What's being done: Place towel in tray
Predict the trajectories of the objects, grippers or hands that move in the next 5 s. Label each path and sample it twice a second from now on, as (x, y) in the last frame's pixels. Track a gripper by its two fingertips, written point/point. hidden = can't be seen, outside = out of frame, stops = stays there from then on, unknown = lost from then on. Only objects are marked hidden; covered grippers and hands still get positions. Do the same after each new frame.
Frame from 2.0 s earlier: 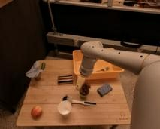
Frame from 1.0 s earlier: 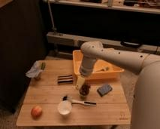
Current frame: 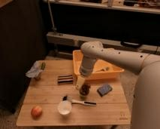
robot gripper: (78, 89)/(80, 85) (77, 89)/(79, 84) (66, 84)/(68, 80) (52, 79)/(52, 75) (54, 80)/(52, 75) (46, 77)/(42, 68) (40, 76)/(38, 65) (38, 77)/(36, 64) (36, 77)/(35, 65) (35, 77)/(34, 66) (34, 77)/(33, 66)

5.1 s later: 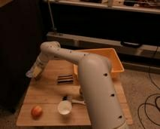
grey-blue towel: (34, 71) (34, 71) (33, 71) (31, 73) (32, 72) (34, 67) (42, 59) (55, 55) (67, 54) (77, 56) (83, 63)
small potted plant: (36, 74) (36, 75) (35, 76) (33, 77) stops
robot gripper: (34, 77)/(33, 66) (35, 79)/(33, 68) (34, 80)/(33, 71) (35, 76)/(33, 73) (35, 75)/(34, 73) (38, 70)/(37, 68) (45, 63)/(44, 61) (59, 59)/(58, 56) (71, 57)/(69, 55) (80, 59)/(78, 56) (86, 65)/(84, 62)

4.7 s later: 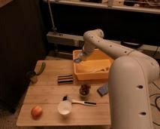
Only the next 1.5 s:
grey-blue towel: (80, 58) (85, 66) (84, 67) (84, 68)
robot gripper: (83, 60)/(81, 58) (88, 69)/(86, 66) (87, 70)/(85, 65) (87, 71)/(84, 65)

